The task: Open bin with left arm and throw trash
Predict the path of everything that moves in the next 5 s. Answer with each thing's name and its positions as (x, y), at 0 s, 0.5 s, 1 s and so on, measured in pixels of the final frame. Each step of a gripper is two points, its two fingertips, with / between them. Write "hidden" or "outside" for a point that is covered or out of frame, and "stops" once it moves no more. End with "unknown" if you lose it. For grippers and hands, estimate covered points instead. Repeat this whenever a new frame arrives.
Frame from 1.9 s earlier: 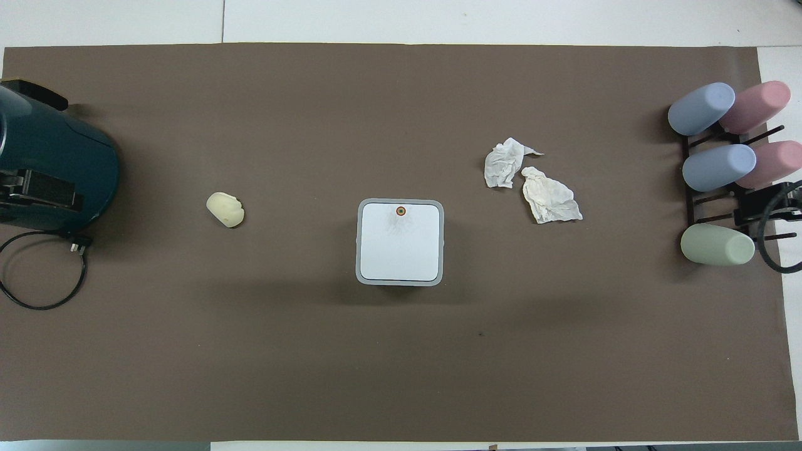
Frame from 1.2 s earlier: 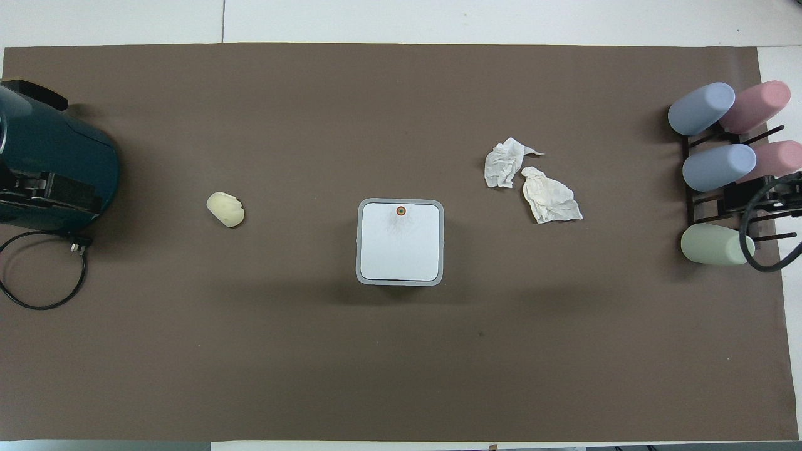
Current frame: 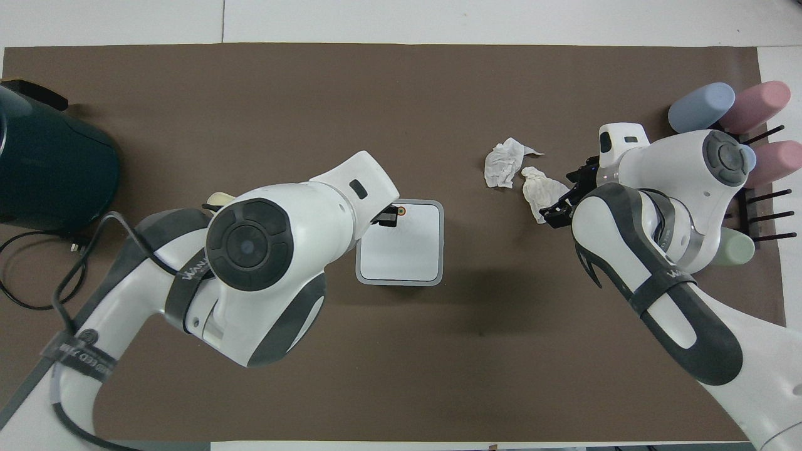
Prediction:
larger crumpled white tissue: (550, 197) (550, 197) (548, 192) (549, 189) (502, 203) (424, 216) (411, 237) (411, 245) stops
robot's left gripper: (365, 201)/(364, 201) (395, 202)/(395, 202) (390, 219)/(389, 219) (297, 240)/(297, 240) (195, 224)/(179, 225) (117, 194)/(55, 201) (93, 176)/(26, 183) (151, 171)/(94, 178) (215, 183)/(170, 193) (230, 202)/(209, 206) (221, 195)/(215, 196)
robot's right gripper: (568, 179)/(543, 212) (559, 177)/(537, 211) (551, 189)/(540, 205) (550, 194)/(549, 195) (498, 203)/(497, 203) (408, 235)/(406, 236) (409, 253)/(403, 253) (432, 242)/(385, 244) (513, 164)/(464, 175) (526, 135)/(485, 155) (533, 131)/(496, 155)

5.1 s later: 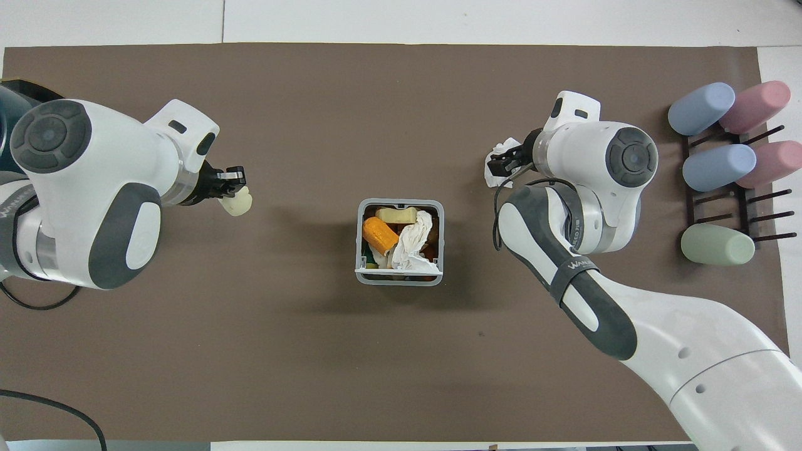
smaller crumpled white tissue: (506, 163) (506, 163) (507, 162) (505, 159) (505, 163) (458, 179) (397, 193) (375, 220) (389, 246) (402, 251) (406, 248)
pale yellow food piece: (233, 198) (351, 213) (405, 242) (416, 254) (413, 251) (412, 249) (412, 249) (413, 250) hidden hidden hidden
robot's left gripper: (226, 189)/(221, 190) (342, 198)/(337, 199) (419, 238)/(414, 239) (407, 248)/(402, 249) (413, 229)/(373, 240) (326, 213)/(273, 228) (196, 197)/(140, 205) (94, 196)/(27, 198) (55, 208)/outside (45, 209)/outside (46, 200)/outside
robot's right gripper: (532, 135)/(495, 158) (526, 144)/(490, 164) (512, 150)/(498, 158) (501, 153)/(501, 153) (507, 154)/(506, 154) (473, 162)/(472, 162) (388, 184)/(387, 183) (370, 211)/(369, 210) (393, 242)/(379, 237) (421, 241)/(379, 234) (428, 225)/(377, 217)

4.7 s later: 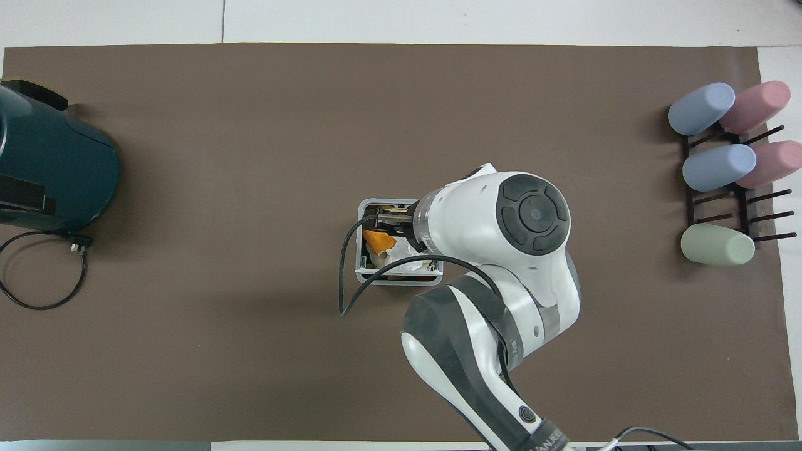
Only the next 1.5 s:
robot's right gripper: (424, 232)/(377, 224) (457, 214)/(402, 210) (613, 187)/(548, 181) (745, 221)/(673, 213)

